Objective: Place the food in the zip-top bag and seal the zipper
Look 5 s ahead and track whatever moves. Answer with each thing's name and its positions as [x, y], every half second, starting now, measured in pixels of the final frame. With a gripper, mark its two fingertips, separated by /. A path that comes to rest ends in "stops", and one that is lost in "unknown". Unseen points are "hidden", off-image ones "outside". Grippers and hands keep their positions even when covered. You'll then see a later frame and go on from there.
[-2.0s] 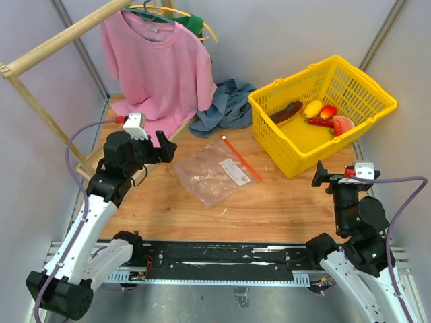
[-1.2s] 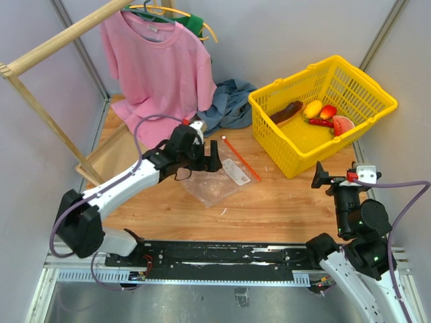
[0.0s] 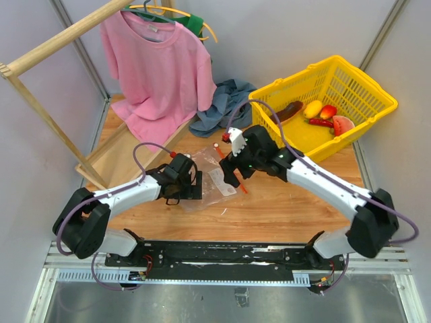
clear zip-top bag with orange zipper: [206, 179] [205, 179] [205, 180] [205, 180] [205, 180] [206, 179] [212, 164] [213, 148] [209, 152] [205, 155] [201, 158]
robot's left gripper: [179, 196]/[201, 196] [178, 197]/[200, 197] [179, 197]/[201, 197] [180, 197]/[201, 196] [179, 198]/[200, 197] [179, 199]/[200, 197] [182, 175]/[201, 167] [191, 151]/[206, 142] [201, 154]/[212, 145] [200, 157]/[206, 151] [202, 156]/[204, 154]
robot's right gripper: [225, 180]/[239, 165] [221, 186]/[239, 176] [219, 188]/[235, 180] [217, 185]/[231, 180] [221, 185]/[232, 181] [223, 182]/[224, 182] [230, 165]/[230, 164] [230, 153]/[230, 153] [218, 161]/[218, 160] [213, 163]/[214, 163] [207, 170]/[208, 169]

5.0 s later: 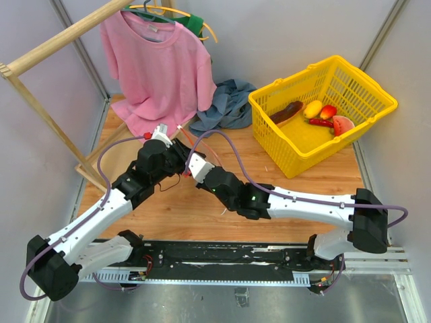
clear zip-top bag with orange zipper: [201, 158] [201, 159] [205, 159] [211, 163] [210, 161] [212, 154] [213, 151] [211, 156] [206, 161] [201, 164] [194, 161]
robot's left gripper: [202, 156]/[204, 155] [199, 154]/[199, 154] [204, 155]/[204, 155] [204, 159]/[204, 159] [185, 159]/[185, 159] [198, 158]/[205, 156] [203, 158]/[216, 153] [192, 157]/[193, 156] [182, 151]/[182, 151] [194, 155]/[194, 155] [198, 153]/[198, 153]
robot's right gripper: [207, 170]/[208, 169] [208, 170]/[214, 162] [208, 154]/[222, 142] [218, 148]/[220, 146] [236, 142]/[236, 142] [228, 144]/[228, 144] [224, 144]/[224, 143] [229, 145]/[229, 145] [228, 152]/[229, 152] [225, 152]/[237, 147] [265, 112]/[284, 110]

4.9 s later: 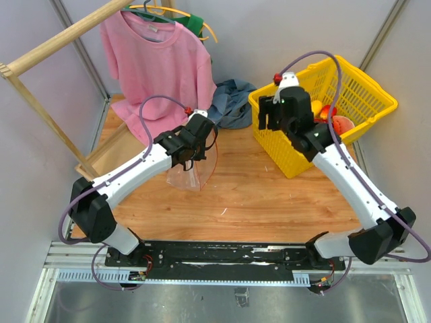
dark red meat slab with orange rind: hidden [284, 114] [284, 124] [287, 137] [288, 138] [288, 138] [288, 138] [295, 135] [307, 126] [285, 130] [246, 150]
watermelon slice: [343, 126] [342, 127] [339, 128] hidden [344, 138] [344, 138] [344, 138] [344, 138] [344, 138] hidden [344, 138]
yellow plastic basket: [322, 116] [321, 116] [321, 125] [327, 136] stops
yellow mango: [312, 109] [312, 110] hidden [306, 124] hidden hidden hidden hidden hidden hidden hidden
red apple: [328, 112] [328, 112] [324, 117] [321, 122] hidden [321, 122] [321, 122] [321, 122] hidden hidden hidden
red chili pepper: [321, 122] hidden hidden [319, 135] hidden hidden hidden hidden hidden hidden hidden
robot's right gripper: [260, 116]/[278, 113] [277, 120]/[297, 121] [296, 145]/[320, 149] [318, 156]/[342, 163] [285, 141]/[305, 148] [277, 147]/[295, 155] [280, 151]/[289, 155] [286, 149]/[288, 150] [302, 131]/[304, 131] [279, 135]/[281, 135] [236, 164]/[237, 164]

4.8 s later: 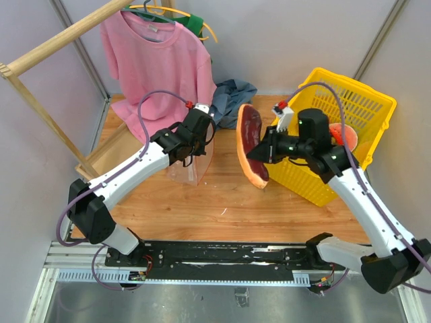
clear zip-top bag with orange zipper: [192, 156] [192, 153] [194, 152] [196, 154] [197, 154] [199, 156] [202, 158] [205, 157] [205, 149] [199, 153] [198, 156]
dark red meat slab with orange rind: [251, 146] [234, 158] [224, 167] [222, 168] [220, 169] [219, 167] [218, 164] [217, 162] [216, 158] [214, 162] [216, 164]
robot's left gripper: [199, 147]/[199, 147] [197, 142]/[197, 142] [197, 143]/[197, 143] [200, 148]/[200, 148] [200, 148]/[200, 148] [204, 155]/[204, 155] [210, 160]/[210, 160] [220, 165]/[220, 165] [216, 163]/[216, 163] [217, 162]/[217, 162] [220, 166]/[220, 166]
robot's right gripper: [248, 155]/[249, 154] [224, 174]/[225, 174] [222, 173]/[224, 172] [220, 178]/[221, 177] [217, 179]/[218, 179] [215, 174]/[217, 174] [213, 164]/[215, 164] [214, 166]/[216, 166] [214, 160]/[216, 159] [209, 166]/[211, 165] [208, 166]/[211, 165]

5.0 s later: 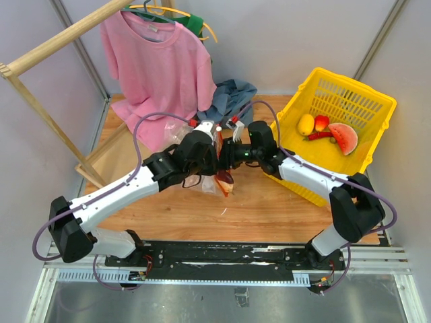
clear zip-top bag with orange zipper: [199, 156] [201, 165] [203, 173] [209, 162] [207, 150] [214, 152] [217, 154] [214, 156] [213, 157] [207, 158] [203, 158]
dark red meat slab with orange rind: [216, 164] [213, 170] [210, 176] [212, 163] [212, 151] [213, 160] [212, 166] [209, 166] [207, 167] [204, 168] [203, 167]
robot's left gripper: [220, 165]/[220, 165] [210, 165]/[210, 165] [210, 164]/[210, 164] [208, 161]/[208, 161] [205, 141]/[205, 141] [207, 156]/[207, 156] [209, 144]/[209, 144] [205, 148]/[205, 148] [202, 150]/[202, 150] [201, 149]/[201, 149] [200, 147]/[200, 147]
robot's right gripper: [208, 166]/[212, 165] [215, 167]/[222, 165] [221, 169]/[231, 166] [222, 170]/[223, 170] [226, 145]/[226, 145] [222, 153]/[222, 153] [236, 152]/[236, 152] [231, 150]/[232, 150] [232, 155]/[235, 154] [256, 133]/[273, 128] [308, 122]/[332, 125]

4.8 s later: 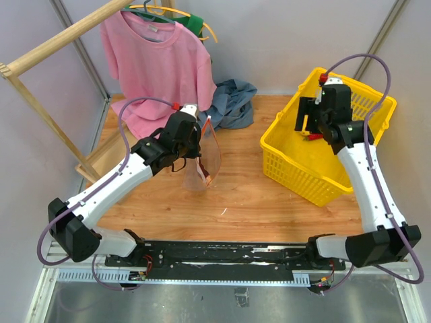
watermelon slice: hidden hidden [344, 138] [343, 139] [340, 139] [338, 138] [339, 138] [342, 135] [343, 132] [331, 133] [317, 125]
robot's right gripper: [298, 122]/[320, 123] [317, 127]/[339, 132] [328, 133]/[352, 134] [329, 139]/[352, 141] [321, 142]/[341, 146] [329, 133]/[345, 142] [333, 138]/[344, 145] [337, 136]/[347, 141] [344, 123]/[346, 124] [333, 125]/[336, 127] [330, 108]/[334, 109]

